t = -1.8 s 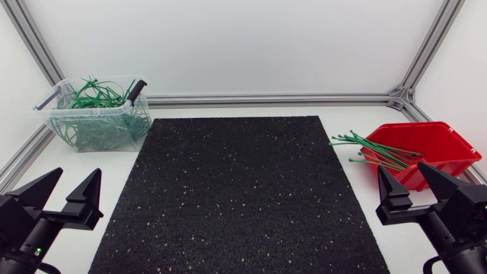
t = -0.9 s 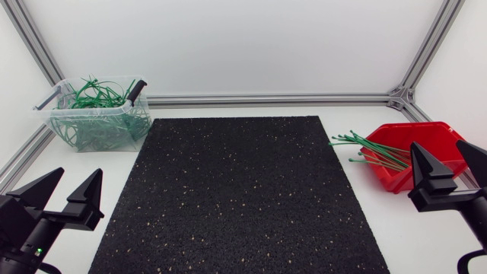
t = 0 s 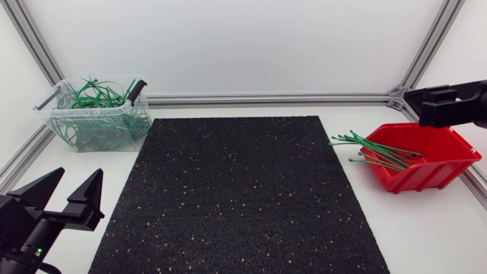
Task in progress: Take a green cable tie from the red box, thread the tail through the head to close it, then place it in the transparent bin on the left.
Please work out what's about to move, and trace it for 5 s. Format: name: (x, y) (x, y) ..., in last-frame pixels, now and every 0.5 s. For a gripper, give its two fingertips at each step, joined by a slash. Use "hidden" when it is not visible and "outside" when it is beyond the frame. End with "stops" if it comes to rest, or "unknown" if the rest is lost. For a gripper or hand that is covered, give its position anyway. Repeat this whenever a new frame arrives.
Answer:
green cable tie: (377, 164) (377, 164) (377, 164) (377, 164) (377, 164) hidden hidden hidden hidden (395, 161) (368, 181)
robot's right gripper: (399, 96)/(447, 89) (379, 133)/(406, 112) (377, 166)/(383, 138) (371, 184)/(371, 156) (365, 182)/(365, 159) (361, 172)/(361, 158) (360, 165)/(360, 163) (369, 156)/(369, 156) (378, 148)/(378, 148) (381, 133)/(381, 133) (335, 163)/(335, 163)

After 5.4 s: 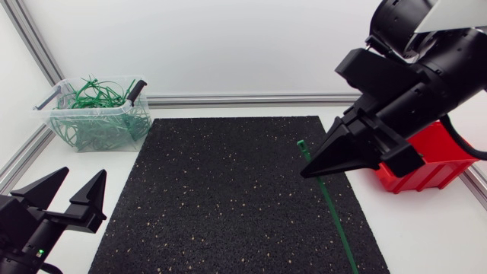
green cable tie: (331, 208) (294, 214) (282, 218) (270, 218) (266, 215) (263, 211) (263, 210) (263, 210) (263, 211) (260, 211) (254, 210)
robot's left gripper: (70, 169)/(110, 172) (73, 168)/(112, 172) (105, 161)/(132, 163) (162, 163)/(170, 175) (212, 158)/(220, 173) (240, 160)/(251, 173) (248, 160)/(253, 165) (251, 160)/(253, 162) (254, 163)/(255, 164) (254, 163)/(254, 163) (246, 162)/(246, 162)
robot's right gripper: (299, 178)/(299, 178) (265, 188)/(265, 188) (256, 196)/(256, 196) (244, 198)/(244, 198) (237, 194)/(237, 194) (239, 185)/(239, 185) (239, 182)/(239, 182) (239, 183)/(239, 183) (240, 183)/(240, 183) (240, 185)/(240, 185) (246, 195)/(244, 190)

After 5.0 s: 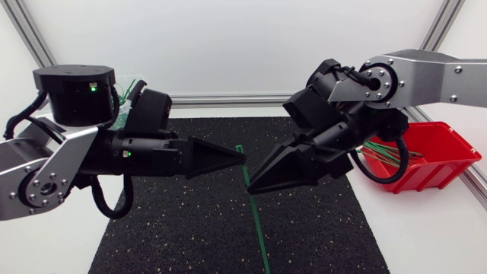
green cable tie: (254, 210) (252, 211) (251, 209) (251, 206) (256, 202) (254, 202) (252, 202) (251, 202) (250, 202) (241, 199) (237, 195)
robot's left gripper: (246, 162)/(246, 162) (246, 162)/(246, 162) (245, 157)/(248, 158) (254, 156)/(258, 160) (252, 154)/(257, 158) (252, 149)/(257, 152) (252, 148)/(256, 150) (250, 146)/(253, 147) (251, 145)/(251, 145) (242, 138)/(242, 138) (235, 136)/(235, 136)
robot's right gripper: (246, 195)/(244, 190) (242, 193)/(242, 192) (242, 190)/(242, 190) (243, 184)/(243, 184) (249, 175)/(249, 175) (247, 175)/(247, 175) (245, 171)/(245, 171) (245, 172)/(245, 172) (243, 172)/(243, 172) (244, 180)/(244, 176) (252, 190)/(260, 168)

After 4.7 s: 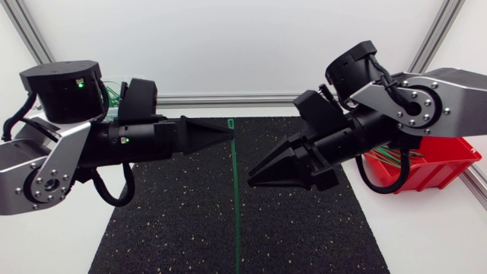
green cable tie: (236, 196) (237, 195) (239, 193) (225, 190) (217, 188) (216, 189) (216, 188) (215, 188) (211, 183) stops
robot's left gripper: (235, 136)/(235, 136) (241, 130)/(241, 130) (247, 131)/(247, 131) (236, 123)/(236, 123) (222, 114)/(222, 114) (224, 117)/(224, 117) (225, 115)/(225, 115) (221, 114)/(221, 114) (214, 110)/(214, 110) stops
robot's right gripper: (245, 186)/(246, 177) (259, 197)/(269, 169) (262, 191)/(275, 150) (258, 171)/(261, 122) (242, 174)/(231, 136) (228, 185)/(209, 164) (225, 197)/(204, 182) (219, 216)/(201, 206) (214, 227)/(194, 219) (214, 232)/(195, 226) (213, 233)/(204, 230)

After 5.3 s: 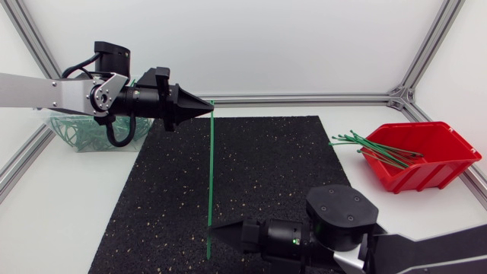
green cable tie: (211, 180) (212, 181) (212, 182) (213, 182) (213, 183) (213, 184) (214, 185) (216, 179) (221, 173) (230, 177) (229, 188)
robot's left gripper: (214, 110)/(215, 110) (216, 111)/(216, 111) (218, 113)/(218, 113) (218, 114)/(218, 114) (218, 114)/(218, 114) (218, 114)/(218, 114) (219, 114)/(219, 114) (222, 116)/(222, 116) (222, 120)/(222, 120) (225, 123)/(225, 123) (231, 131)/(231, 131)
robot's right gripper: (212, 231)/(206, 230) (211, 231)/(207, 230) (208, 230)/(208, 230) (211, 229)/(207, 228) (210, 226)/(207, 226) (210, 233)/(207, 232) (210, 234)/(209, 234) (210, 234)/(210, 234) (215, 211)/(215, 211) (225, 225)/(225, 225) (232, 229)/(232, 229)

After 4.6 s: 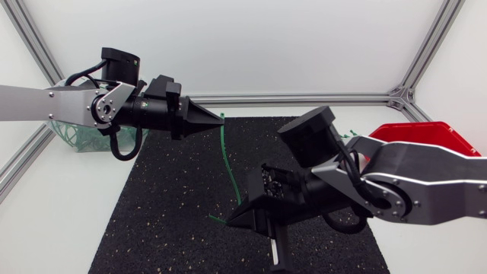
green cable tie: (230, 177) (229, 191) (226, 205) (221, 214) (226, 210) (232, 205) (235, 205) (238, 205) (243, 207) stops
robot's left gripper: (225, 125)/(225, 125) (232, 132)/(232, 132) (225, 147)/(225, 147) (225, 171)/(225, 171) (218, 160)/(218, 160) (224, 158)/(224, 158) (224, 151)/(224, 151) (226, 155)/(226, 155) (233, 161)/(233, 161) (235, 162)/(235, 162) (232, 157)/(233, 157)
robot's right gripper: (225, 226)/(225, 226) (234, 231)/(234, 231) (222, 241)/(222, 241) (204, 228)/(204, 228) (213, 196)/(213, 196) (211, 170)/(211, 170) (211, 173)/(211, 173) (220, 175)/(220, 175) (226, 170)/(226, 170) stops

